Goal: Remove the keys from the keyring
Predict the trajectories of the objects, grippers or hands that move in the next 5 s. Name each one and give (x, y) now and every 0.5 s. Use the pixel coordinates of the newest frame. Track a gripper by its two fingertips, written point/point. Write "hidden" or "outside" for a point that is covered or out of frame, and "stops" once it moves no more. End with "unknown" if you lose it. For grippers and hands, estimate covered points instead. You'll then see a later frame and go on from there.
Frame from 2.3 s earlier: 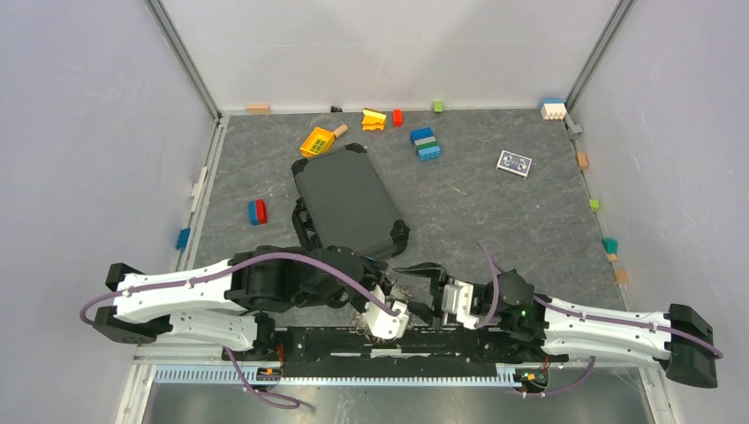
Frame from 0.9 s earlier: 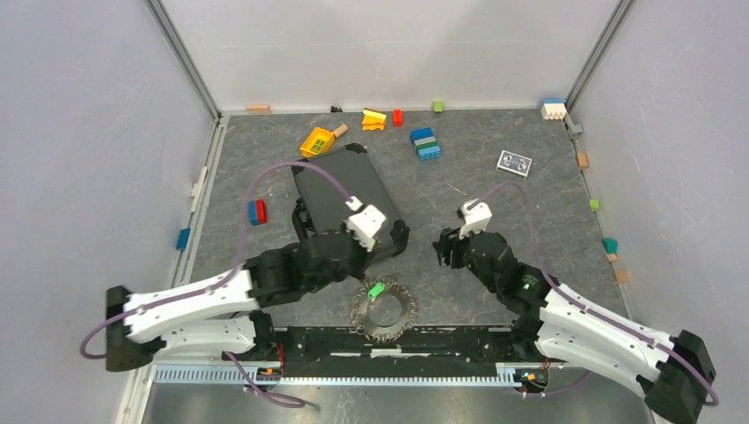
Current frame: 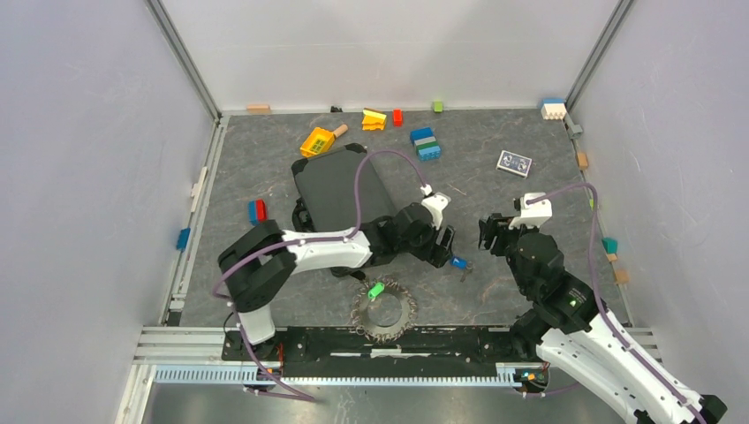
large metal keyring disc: (384, 309) (384, 309) (384, 309) (389, 302) (398, 287) (400, 289) stops
key with green tag: (376, 292) (376, 292) (376, 292) (379, 285) (387, 272) (394, 272) (394, 272) (394, 272) (394, 276) hidden hidden
robot's left gripper: (429, 241)/(451, 255) (355, 206)/(387, 215) (306, 245)/(338, 246) (301, 250)/(333, 251) (299, 248)/(330, 250) (287, 246)/(320, 246) stops
robot's right gripper: (482, 220)/(506, 218) (449, 240)/(472, 232) (418, 300)/(432, 287) (408, 294)/(414, 290) (420, 266)/(422, 265) (430, 251)/(447, 244) (408, 275)/(417, 269) (395, 274)/(409, 270) (387, 266)/(401, 264) (385, 269)/(399, 266) (388, 273)/(400, 269)

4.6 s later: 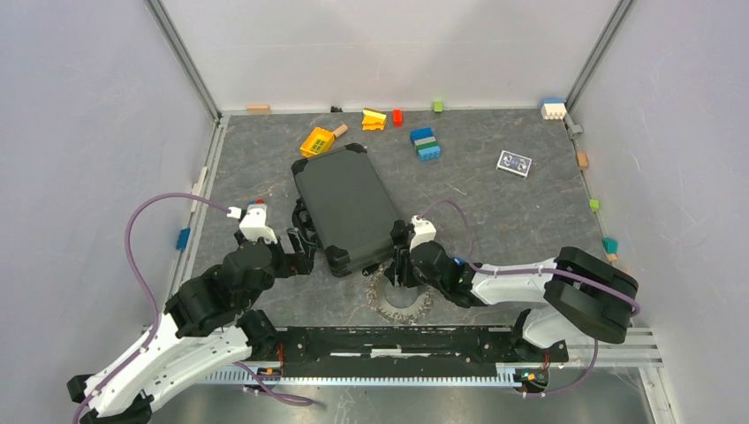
large metal keyring disc: (400, 293) (400, 294) (400, 295) (399, 298) (394, 287) (395, 264) hidden hidden (413, 230) (413, 245) (411, 267)
key with green tag: hidden hidden hidden hidden hidden hidden hidden hidden (437, 205) (424, 221) (419, 226)
key with black tag: (370, 269) (370, 269) (371, 270) (372, 272) hidden hidden hidden hidden hidden hidden (421, 259)
robot's left gripper: (282, 246)/(315, 245) (282, 246)/(315, 245) (283, 246)/(316, 246) (283, 245)/(316, 245) (279, 237)/(310, 241) (298, 222)/(326, 237) (335, 224)/(357, 248) (342, 222)/(363, 246) (354, 217)/(374, 242) (372, 219)/(385, 253) (384, 218)/(393, 253)
robot's right gripper: (386, 271)/(400, 268) (388, 274)/(400, 270) (387, 271)/(394, 269) (396, 269)/(396, 269) (394, 272)/(394, 272) (399, 242)/(399, 242) (416, 231)/(416, 231) (449, 200)/(449, 200) (430, 206)/(430, 206) (418, 224)/(418, 224) (415, 227)/(415, 227)

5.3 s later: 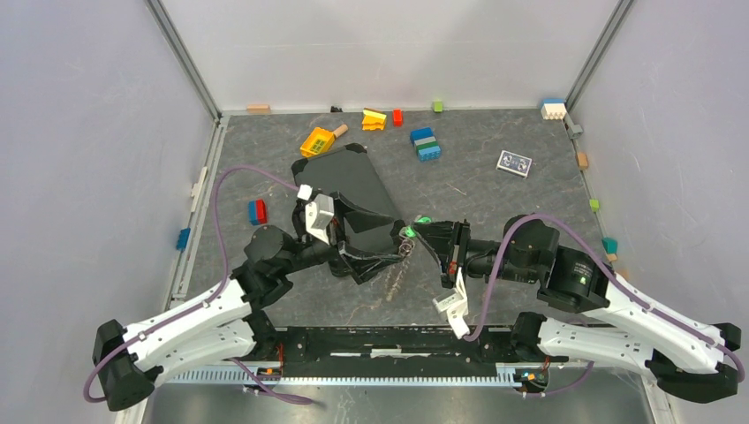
large metal keyring disc: (400, 266) (406, 263) (395, 254) (385, 244) (376, 239) (358, 211) (339, 184) (354, 200) (368, 221) (372, 225) (375, 227)
key with green tag: (415, 226) (414, 225) (415, 226) (422, 233) (420, 239) (395, 233) (370, 227) (365, 247) (381, 258) (381, 264) (380, 270)
robot's left gripper: (393, 220)/(402, 255) (403, 223)/(413, 255) (411, 227)/(419, 248) (404, 239)/(406, 244) (392, 236)/(394, 241) (388, 221)/(388, 225) (349, 190)/(351, 193) (360, 214)/(361, 216) (371, 236)/(372, 238) (377, 241)/(377, 243) (378, 241)/(378, 244)
robot's right gripper: (411, 228)/(411, 228) (409, 225)/(409, 225) (408, 227)/(408, 227) (419, 233)/(419, 233) (422, 241)/(422, 241) (421, 244)/(421, 244) (419, 266)/(424, 246) (405, 271)/(410, 248) (400, 275)/(403, 252) (393, 276)/(394, 253) (389, 276)/(390, 253)

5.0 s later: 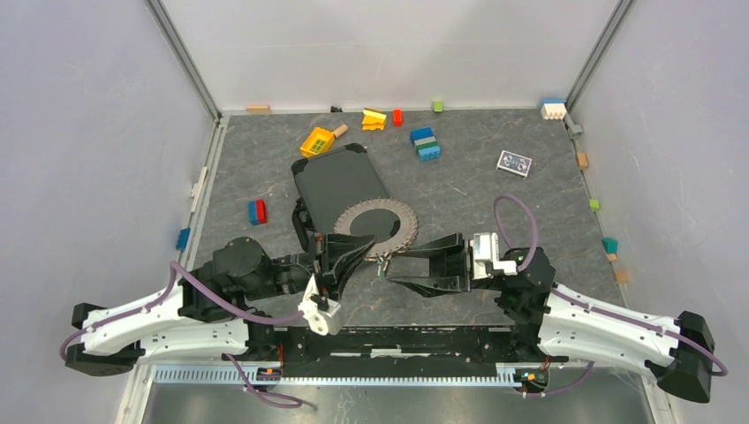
large metal keyring disc: (376, 227) (377, 230) (376, 230) (370, 232) (369, 238) (383, 252) (414, 263) (405, 266) (407, 261) stops
key with green tag: (380, 271) (382, 272) (383, 273) (376, 274) (372, 276) (378, 279) hidden (397, 275) (396, 268) stops
robot's left gripper: (378, 241)/(379, 244) (380, 243)/(380, 246) (378, 243)/(378, 245) (371, 242)/(372, 245) (370, 247)/(371, 250) (372, 262)/(373, 275) (367, 263)/(371, 291) (385, 253)/(392, 286) (399, 247)/(408, 275) (403, 248)/(411, 272) (406, 253)/(411, 269)
robot's right gripper: (389, 276)/(389, 253) (383, 272)/(384, 255) (386, 266)/(386, 266) (391, 271)/(391, 271) (394, 268)/(394, 268) (403, 245)/(403, 245) (418, 243)/(418, 243) stops

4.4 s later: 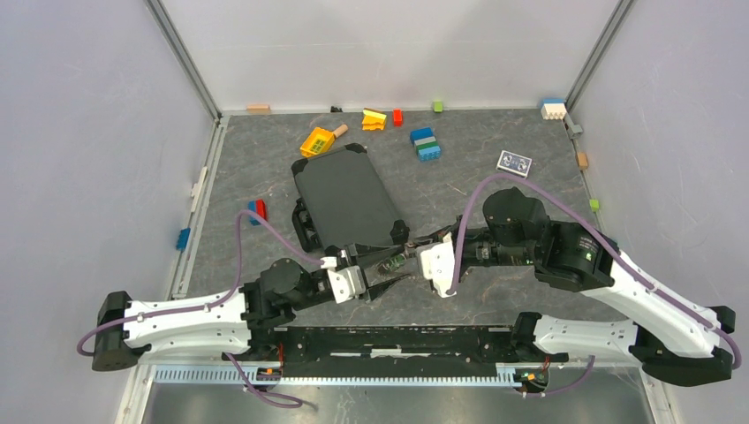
large metal keyring disc: (408, 257) (411, 261) (414, 269) (408, 273) (405, 278) (409, 280) (415, 281) (419, 281) (419, 270) (418, 259) (418, 251)
key with green tag: (396, 262) (399, 265) (401, 268) (393, 275) (388, 280) (391, 282) (400, 284) (407, 283) (404, 272) (402, 260) (401, 252)
robot's left gripper: (403, 248)/(411, 272) (406, 252)/(411, 270) (408, 259)/(410, 269) (402, 268)/(404, 278) (398, 273)/(399, 283) (401, 276)/(402, 286) (405, 273)/(406, 293) (396, 263)/(398, 287) (395, 255)/(399, 271) (406, 256)/(409, 266) (406, 245)/(409, 254)
robot's right gripper: (413, 243)/(413, 243) (416, 246)/(416, 246) (417, 250)/(417, 250) (421, 255)/(421, 255) (422, 261)/(422, 261) (419, 262)/(419, 262) (420, 260)/(420, 260) (421, 257)/(421, 257) (414, 242)/(414, 242) (413, 233)/(413, 233) (413, 233)/(413, 233)

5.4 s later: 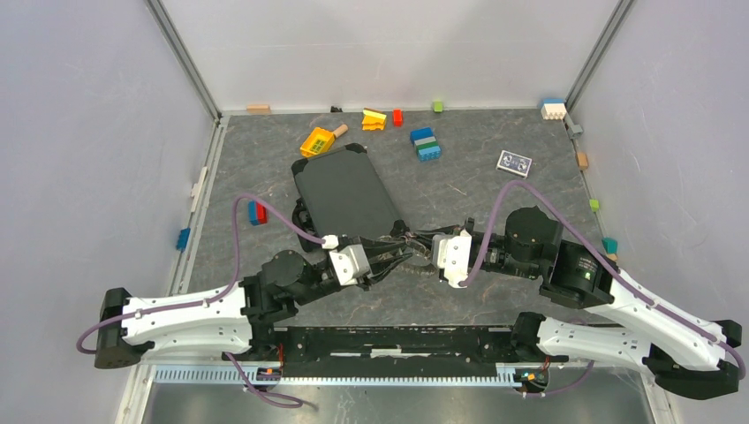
large metal keyring disc: (417, 252) (410, 258) (410, 257) (411, 257) (411, 261) (410, 261) (407, 260) (403, 259) (399, 260) stops
robot's left gripper: (408, 243)/(412, 252) (407, 238)/(411, 246) (406, 237)/(410, 246) (407, 239)/(411, 245) (411, 245)/(411, 245) (409, 243)/(409, 243) (406, 240)/(406, 240) (403, 238)/(403, 238) (399, 241)/(399, 241) stops
robot's right gripper: (413, 233)/(413, 233) (414, 234)/(414, 234) (413, 237)/(413, 237) (414, 241)/(414, 241) (416, 243)/(416, 243) (420, 244)/(420, 244) (420, 245)/(420, 245) (420, 245)/(420, 245) (416, 248)/(416, 248) (408, 249)/(408, 249) (406, 252)/(407, 247)

